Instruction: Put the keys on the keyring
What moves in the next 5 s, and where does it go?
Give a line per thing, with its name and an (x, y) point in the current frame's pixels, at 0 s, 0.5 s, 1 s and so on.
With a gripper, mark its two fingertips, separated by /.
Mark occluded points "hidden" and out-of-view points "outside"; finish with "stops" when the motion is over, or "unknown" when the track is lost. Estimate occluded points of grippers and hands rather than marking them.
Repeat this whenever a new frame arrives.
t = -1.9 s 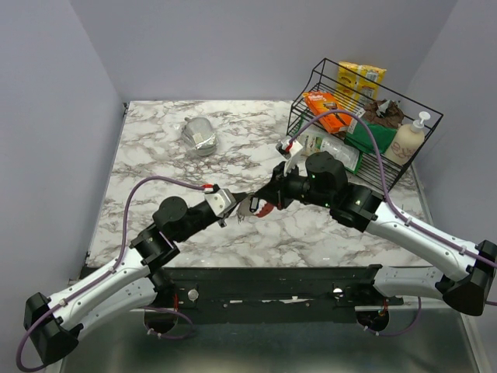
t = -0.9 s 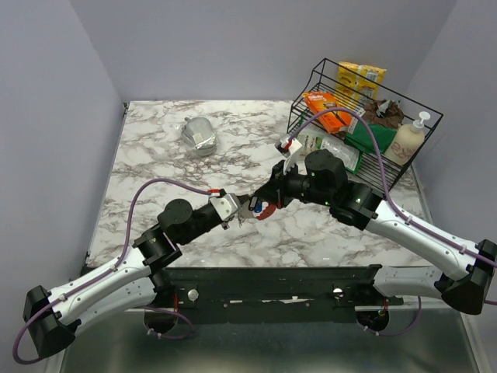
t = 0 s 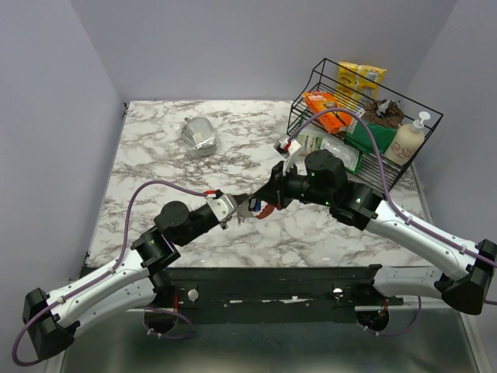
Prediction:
red-handled keyring with keys and tags: (256, 208) (256, 208) (256, 209) (256, 210) (258, 208) (257, 210) (261, 226) (265, 231) stops
robot's left gripper: (248, 195)/(248, 195) (249, 195)/(249, 195) (250, 195)/(250, 195) (251, 195)/(251, 195) (251, 195)/(251, 195) (250, 195)/(250, 195) (255, 212)/(255, 212) (259, 218)/(259, 218) stops
robot's right gripper: (254, 194)/(254, 194) (252, 196)/(252, 196) (250, 199)/(250, 199) (249, 199)/(249, 199) (244, 210)/(251, 199) (253, 211)/(262, 188) (263, 217)/(266, 196) (261, 224)/(261, 212) (259, 221)/(259, 216) (261, 217)/(261, 216) (261, 217)/(261, 217)

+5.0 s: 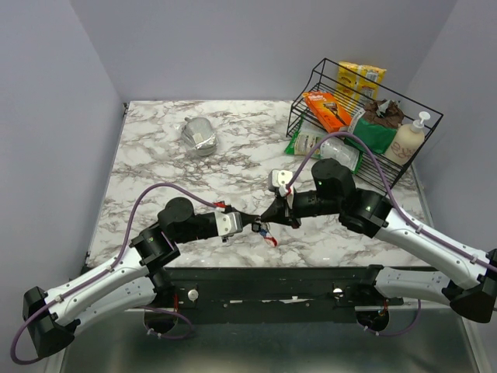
robot's left gripper: (260, 218)/(260, 218) (252, 203)/(256, 213) (240, 181)/(255, 204) (258, 185)/(267, 205) (264, 197)/(266, 212) (266, 202)/(268, 212) (266, 207)/(266, 210) (266, 209)/(266, 209) (265, 209)/(265, 209) (267, 209)/(267, 209) (259, 198)/(263, 213)
robot's right gripper: (261, 217)/(261, 217) (264, 212)/(264, 212) (264, 211)/(264, 211) (267, 214)/(267, 214) (271, 211)/(271, 211) stops

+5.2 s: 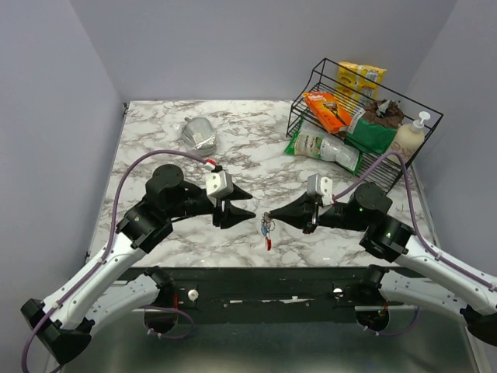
red-handled keyring with keys and tags: (267, 230) (262, 235) (263, 236) (263, 236) (262, 233) (260, 228) (257, 227) (254, 226) (253, 227) (256, 228) (256, 225)
robot's left gripper: (253, 197)/(256, 214) (258, 205)/(258, 214) (257, 212)/(256, 222) (260, 213)/(259, 222) (264, 216)/(264, 216) (263, 208)/(263, 208) (258, 203)/(258, 203) (254, 208)/(254, 208) stops
robot's right gripper: (269, 213)/(269, 213) (264, 219)/(264, 219) (264, 218)/(264, 218) (264, 218)/(264, 218) (265, 217)/(265, 217) (264, 219)/(267, 195) (269, 202)/(273, 184) (260, 213)/(259, 201) (257, 212)/(256, 207) (256, 209)/(256, 209) (256, 206)/(256, 206)

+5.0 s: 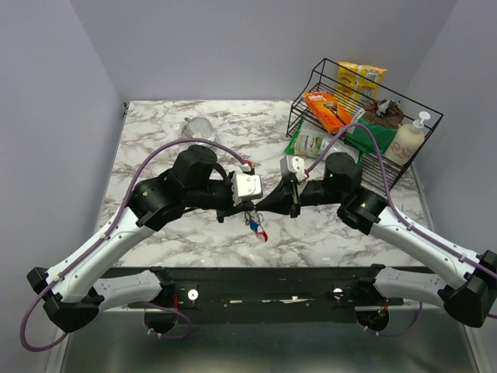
red-handled keyring with keys and tags: (256, 225) (259, 223) (268, 220) (283, 220) (280, 227) stops
robot's left gripper: (255, 208)/(255, 208) (255, 186)/(258, 200) (257, 184)/(261, 197) (271, 202)/(271, 214) (276, 198)/(276, 209) (280, 205)/(280, 205) (279, 206)/(279, 206) (280, 204)/(280, 204) (272, 199)/(272, 213) (276, 198)/(275, 213) (278, 200)/(276, 213)
robot's right gripper: (255, 206)/(255, 206) (259, 204)/(259, 204) (277, 199)/(277, 199) (292, 200)/(292, 200) (289, 208)/(289, 208) stops

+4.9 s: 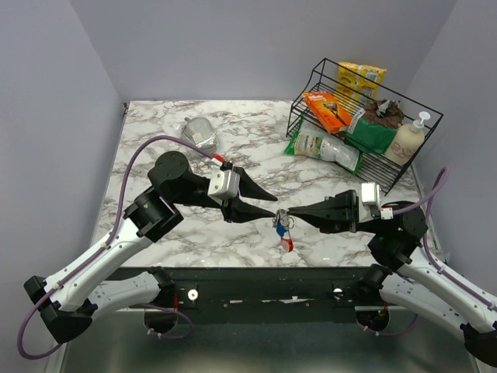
robot's left gripper: (278, 200)/(276, 214) (279, 204)/(278, 211) (279, 208)/(279, 208) (280, 209)/(280, 209) (273, 200)/(271, 216) (277, 202)/(276, 211) (278, 202)/(277, 210) (279, 204)/(279, 209) (280, 206)/(279, 209) stops

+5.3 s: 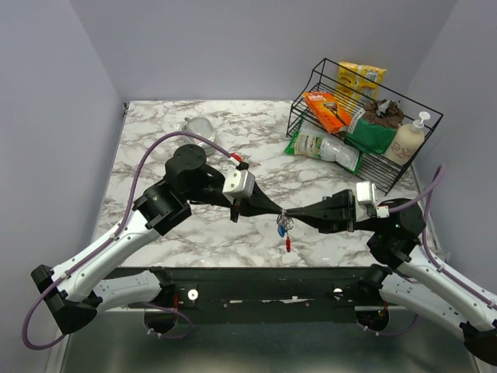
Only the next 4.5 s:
red-handled keyring with keys and tags: (285, 229) (283, 228) (277, 232) (276, 230) (282, 232) (277, 232) (262, 232) (244, 234) (240, 235) (245, 236)
robot's left gripper: (282, 209)/(282, 209) (283, 207)/(283, 207) (279, 190)/(278, 216) (266, 180)/(270, 217) (254, 168)/(265, 205) (253, 166)/(265, 202) (245, 166)/(260, 201) (236, 159)/(254, 192) stops
robot's right gripper: (287, 211)/(287, 211) (287, 212)/(287, 212) (287, 212)/(287, 212) (287, 212)/(287, 212) (286, 212)/(286, 212) (277, 210)/(277, 210) (261, 213)/(261, 213) (245, 220)/(245, 220) (241, 218)/(241, 218) (249, 225)/(249, 225)

